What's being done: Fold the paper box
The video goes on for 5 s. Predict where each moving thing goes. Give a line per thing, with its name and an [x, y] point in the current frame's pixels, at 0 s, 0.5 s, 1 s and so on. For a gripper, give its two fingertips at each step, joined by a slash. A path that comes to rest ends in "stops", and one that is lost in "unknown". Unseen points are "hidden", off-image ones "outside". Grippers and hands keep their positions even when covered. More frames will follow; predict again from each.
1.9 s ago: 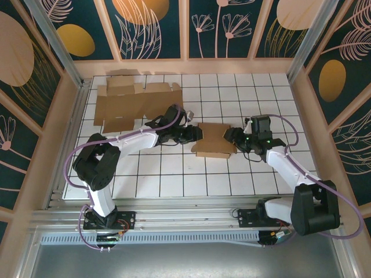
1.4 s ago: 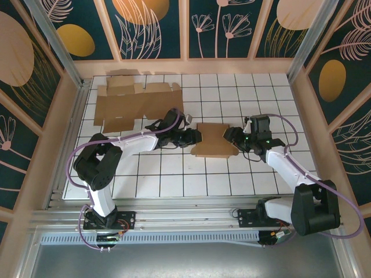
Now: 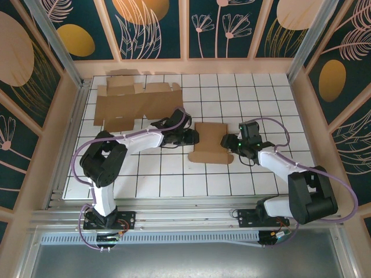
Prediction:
folded brown cardboard box: [210, 142] [211, 140] [211, 137] [212, 136] [214, 134] [213, 129] [204, 122] [193, 121] [192, 121] [196, 121] [197, 120]
robot's left gripper: [190, 141]/[197, 140] [195, 142]/[200, 140] [191, 135]/[198, 133] [187, 135]/[199, 130] [201, 136]/[208, 128] [203, 134]/[207, 129] [192, 124]/[195, 118] [186, 129]/[189, 122] [183, 125]/[185, 112] [148, 97]/[158, 87] [162, 108]/[174, 105]
robot's right gripper: [223, 142]/[233, 146] [222, 141]/[227, 144] [223, 139]/[226, 141] [227, 138]/[229, 140] [228, 137]/[230, 139] [232, 127]/[240, 135] [202, 143]/[214, 125] [201, 137]/[204, 122] [202, 129]/[205, 120] [207, 138]/[215, 118] [215, 133]/[231, 122]

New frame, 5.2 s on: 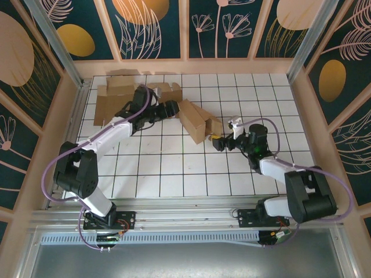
folded brown cardboard box: [197, 120] [197, 119] [195, 117] [194, 116] [193, 115] [193, 114] [193, 114] [193, 114] stops
robot's left gripper: [166, 112]/[177, 108] [185, 119]/[193, 113] [187, 117]/[193, 111] [187, 117]/[193, 111] [186, 117]/[192, 111] [186, 116]/[192, 110] [185, 116]/[191, 110] [183, 115]/[191, 109] [177, 93]/[188, 107] [189, 101]/[191, 120] [194, 110]/[194, 120]
robot's right gripper: [212, 136]/[227, 126] [201, 135]/[213, 124] [199, 131]/[215, 122] [200, 130]/[216, 120] [197, 126]/[212, 115] [198, 124]/[213, 112] [197, 120]/[210, 108] [201, 117]/[208, 111] [202, 118]/[208, 113] [201, 120]/[206, 114] [201, 121]/[208, 114]

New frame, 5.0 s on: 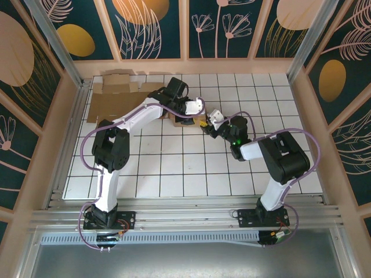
folded brown cardboard box: [190, 115] [192, 112] [194, 109] [196, 107] [197, 105] [197, 101] [196, 105] [194, 116] [194, 126] stops
robot's left gripper: [194, 110]/[194, 120] [189, 106]/[190, 117] [180, 89]/[184, 100] [184, 98]/[185, 108] [187, 96]/[188, 107] [187, 92]/[188, 103] [184, 85]/[188, 104] [149, 89]/[167, 106] [163, 107]/[175, 121] [169, 109]/[174, 116] [173, 111]/[174, 112]
robot's right gripper: [201, 121]/[207, 114] [213, 109]/[228, 96] [221, 93]/[231, 84] [215, 105]/[222, 86] [215, 116]/[213, 95] [210, 109]/[209, 93] [202, 105]/[204, 94] [200, 116]/[203, 106] [200, 129]/[202, 119] [199, 134]/[202, 119] [199, 129]/[202, 116]

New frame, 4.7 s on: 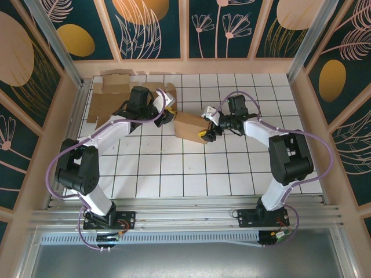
robot's left gripper: [171, 110]/[174, 114] [175, 111]/[175, 112] [177, 108]/[177, 109] [178, 109]/[178, 109] [179, 109]/[179, 109] [180, 110]/[180, 110] stops
robot's right gripper: [199, 134]/[202, 118] [199, 129]/[202, 117] [199, 128]/[202, 117] [199, 128]/[202, 117] [197, 123]/[206, 106] [215, 103]/[225, 104] [214, 118]/[222, 119] [215, 119]/[218, 119] stops

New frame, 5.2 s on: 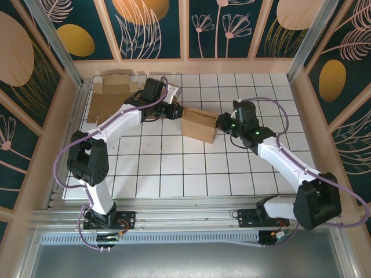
folded brown cardboard box: [200, 125] [200, 125] [200, 125] [199, 125] [198, 125] [198, 126] [199, 127] [200, 126] [201, 134] [206, 146] [214, 141]
robot's left gripper: [182, 112]/[183, 112] [181, 114]/[183, 114] [177, 112]/[181, 113] [176, 106]/[181, 104] [179, 109]/[182, 108] [178, 113]/[180, 112] [173, 109]/[180, 107] [183, 117]/[187, 115] [183, 121]/[185, 121] [175, 147]/[183, 145] [188, 159]/[194, 156]
robot's right gripper: [218, 120]/[218, 120] [217, 122]/[217, 122] [218, 122]/[218, 122] [216, 122]/[216, 122] [215, 123]/[215, 123] [211, 123]/[219, 126] [214, 116]/[222, 124] [215, 121]/[219, 125] [214, 124]/[218, 126] [223, 134]/[232, 140] [217, 152]/[222, 154]

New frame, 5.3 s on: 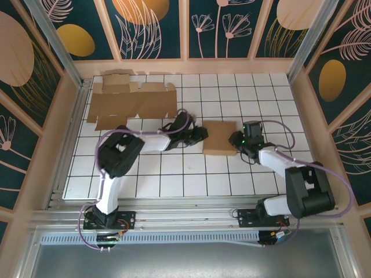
folded brown cardboard box: [220, 138] [225, 121] [230, 104] [231, 100] stops
flat die-cut cardboard sheet: [130, 101] [130, 101] [130, 101] [130, 101] [130, 101] [130, 101] [136, 97] [160, 101] [184, 115] stops
robot's left gripper: [204, 138]/[208, 136] [217, 93]/[222, 91] [183, 81]/[193, 77] [105, 119]/[112, 108] [104, 136]/[105, 122] [111, 133]/[112, 121] [114, 120]/[114, 120] [126, 98]/[126, 98] [149, 105]/[149, 105] [154, 106]/[154, 106] [153, 107]/[153, 107]
robot's right gripper: [231, 139]/[236, 142] [243, 101]/[248, 106] [219, 79]/[230, 85] [167, 91]/[184, 91] [170, 100]/[187, 100] [171, 95]/[189, 94] [173, 94]/[191, 94] [196, 82]/[212, 78] [188, 99]/[197, 81] [194, 94]/[197, 73] [193, 84]/[193, 72]

